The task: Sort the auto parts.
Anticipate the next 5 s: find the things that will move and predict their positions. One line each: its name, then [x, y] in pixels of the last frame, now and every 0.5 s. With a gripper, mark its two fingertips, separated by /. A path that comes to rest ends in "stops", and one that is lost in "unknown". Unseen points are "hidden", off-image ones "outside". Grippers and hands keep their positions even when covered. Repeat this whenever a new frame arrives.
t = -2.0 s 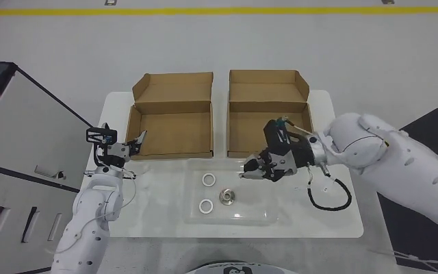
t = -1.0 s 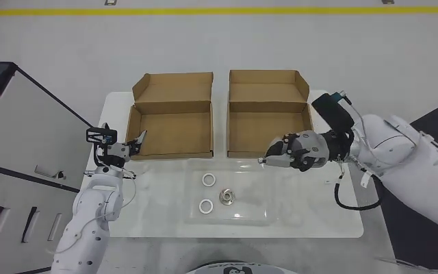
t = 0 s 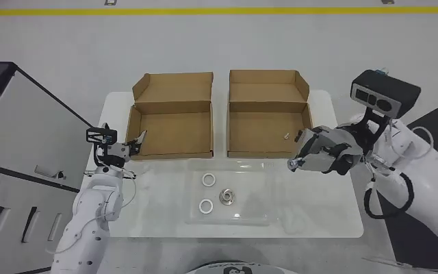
small silver bolt: [294, 164] [293, 166] [311, 169] [343, 152] [299, 165] [318, 170] [338, 164] [307, 184] [344, 181] [327, 164] [296, 130]
robot's right gripper: [291, 160]/[290, 159] [290, 162]/[289, 161] [307, 166]/[306, 165] [351, 143]/[349, 142] [289, 162]/[288, 161] [303, 166]/[301, 166] [333, 160]/[331, 160] [302, 179]/[300, 178] [338, 176]/[336, 175] [338, 176]/[336, 175] [287, 121]/[286, 120]

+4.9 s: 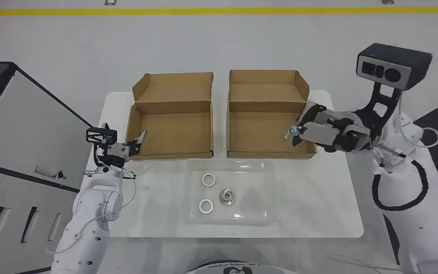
small silver bolt: [294, 131] [303, 127] [309, 128] [299, 125] [290, 123] [281, 130] [271, 136] [268, 139] stops
robot's right gripper: [291, 129]/[290, 129] [301, 124]/[301, 123] [308, 126]/[308, 125] [299, 118]/[299, 118] [289, 121]/[289, 120] [279, 127]/[279, 126] [269, 136]/[269, 135] [265, 135]/[265, 134] [264, 135]/[265, 135] [266, 138]/[267, 137] [267, 145]/[270, 135]

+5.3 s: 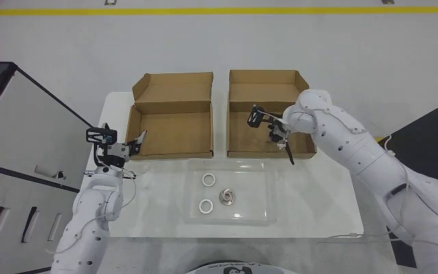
robot's left gripper: [101, 128]/[145, 134] [101, 128]/[145, 134] [101, 128]/[145, 134] [101, 128]/[145, 134] [101, 128]/[145, 134] [101, 128]/[145, 134] [103, 123]/[148, 131] [142, 115]/[181, 146] [179, 132]/[202, 174] [204, 145]/[217, 190] [208, 153]/[222, 196]
robot's right gripper: [265, 142]/[271, 127] [261, 138]/[268, 120] [253, 160]/[267, 121] [284, 175]/[272, 137] [354, 174]/[314, 135] [367, 174]/[321, 135] stops

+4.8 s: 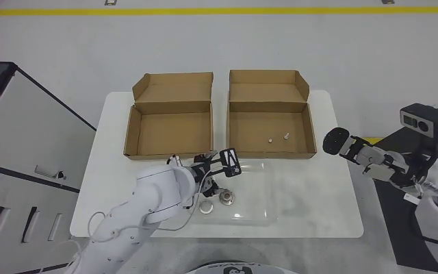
robot's left gripper: [207, 150]/[220, 194] [208, 153]/[222, 196] [211, 154]/[224, 198] [227, 166]/[235, 212] [230, 171]/[233, 213] [230, 182]/[230, 210] [228, 186]/[227, 207] stops

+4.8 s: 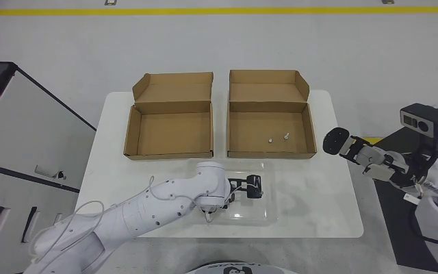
round metal flange: [227, 197] [227, 197] [228, 195] [229, 192] [230, 188] [236, 187] [244, 186] [239, 179] [233, 167] [232, 161] [225, 155]
robot's left gripper: [226, 189]/[226, 204] [226, 187]/[226, 205] [226, 193]/[226, 199] [228, 185]/[228, 192] [228, 183]/[229, 191] [242, 184]/[242, 192] [244, 182]/[244, 190] [236, 175]/[235, 184] [231, 158]/[229, 166] [230, 154]/[228, 163] [230, 154]/[228, 163]

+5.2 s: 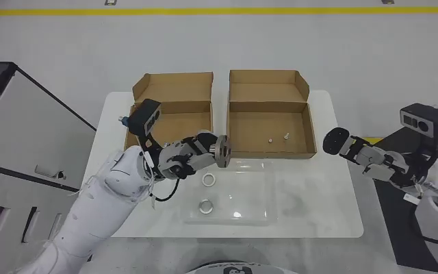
round metal flange: [221, 151] [182, 138] [142, 125] [154, 132] [124, 124] [110, 122] [133, 131] [133, 134] [123, 134] [137, 125] [170, 103]
robot's left gripper: [219, 145]/[216, 154] [189, 131]/[180, 140] [144, 119]/[132, 128] [165, 129]/[157, 138] [118, 116]/[106, 125] [108, 117]/[95, 125] [150, 129]/[141, 137] [132, 129]/[122, 137] [124, 129]/[113, 137] [124, 129]/[113, 137] [140, 100]/[132, 105]

